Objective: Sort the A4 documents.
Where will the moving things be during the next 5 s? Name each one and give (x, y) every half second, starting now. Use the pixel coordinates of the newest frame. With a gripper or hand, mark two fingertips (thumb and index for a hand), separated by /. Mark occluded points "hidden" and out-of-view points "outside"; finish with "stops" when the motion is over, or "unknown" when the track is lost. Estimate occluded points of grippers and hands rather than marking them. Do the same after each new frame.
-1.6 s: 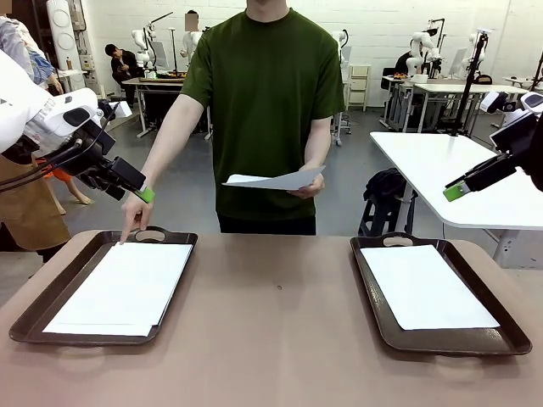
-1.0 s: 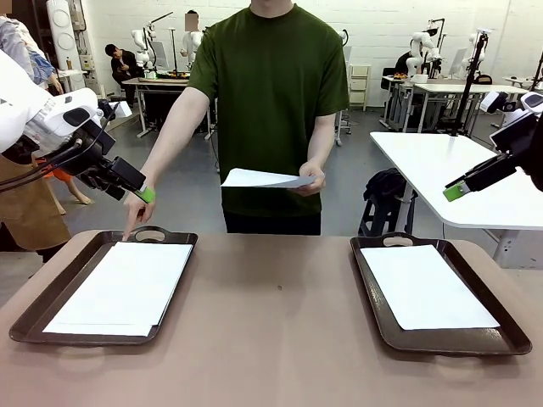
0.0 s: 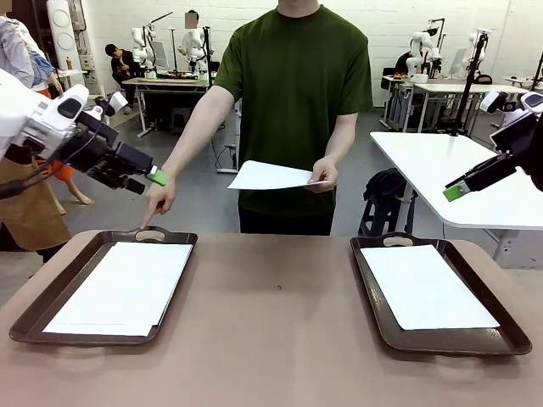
white A4 sheet: (273, 176) (274, 177) (274, 178) (275, 180) (277, 180) (278, 180) (277, 180) (275, 181) (273, 189) (258, 193) (259, 196)
hand on the right: (311, 181)/(303, 187) (309, 181)/(305, 188) (308, 181)/(308, 188) (307, 182)/(309, 188) (308, 183)/(312, 188) (308, 183)/(313, 188) (307, 183)/(313, 188) (306, 183)/(312, 187) (307, 190)/(316, 195) (315, 222)/(323, 227) (330, 232)/(334, 235)
robot's left gripper: (166, 184)/(145, 192) (207, 172)/(189, 189) (233, 173)/(217, 192) (249, 176)/(236, 200) (256, 169)/(246, 198) (260, 170)/(252, 197) (260, 176)/(255, 191) (258, 179)/(257, 182) (258, 176)/(258, 177) stops

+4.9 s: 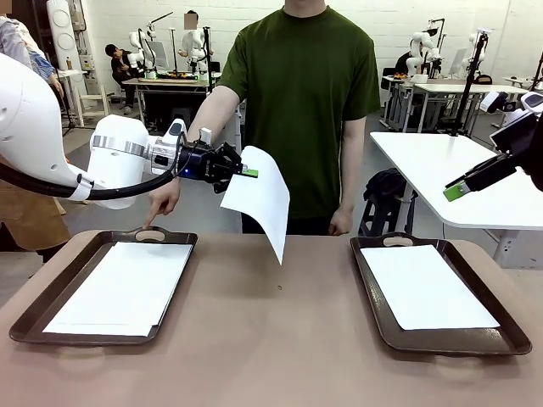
white A4 sheet: (263, 194) (241, 203) (220, 213) (169, 231) (159, 250) (143, 265) (130, 270) (126, 274) (123, 279) (123, 282) (123, 284)
hand on the left: (165, 214)/(144, 228) (165, 214)/(145, 228) (165, 214)/(145, 229) (166, 213)/(147, 226) (166, 212)/(150, 221) (166, 212)/(154, 214) (166, 211)/(146, 225) (166, 210)/(145, 225) (167, 209)/(145, 224) stops
robot's left gripper: (258, 177)/(258, 177) (257, 178)/(257, 178) (223, 186)/(222, 186) (175, 203)/(175, 203) (159, 222)/(158, 223) (133, 241)/(133, 242) (115, 249)/(115, 249) (113, 254)/(112, 254) (107, 257)/(99, 261) (108, 249)/(83, 260) (112, 244)/(83, 259)

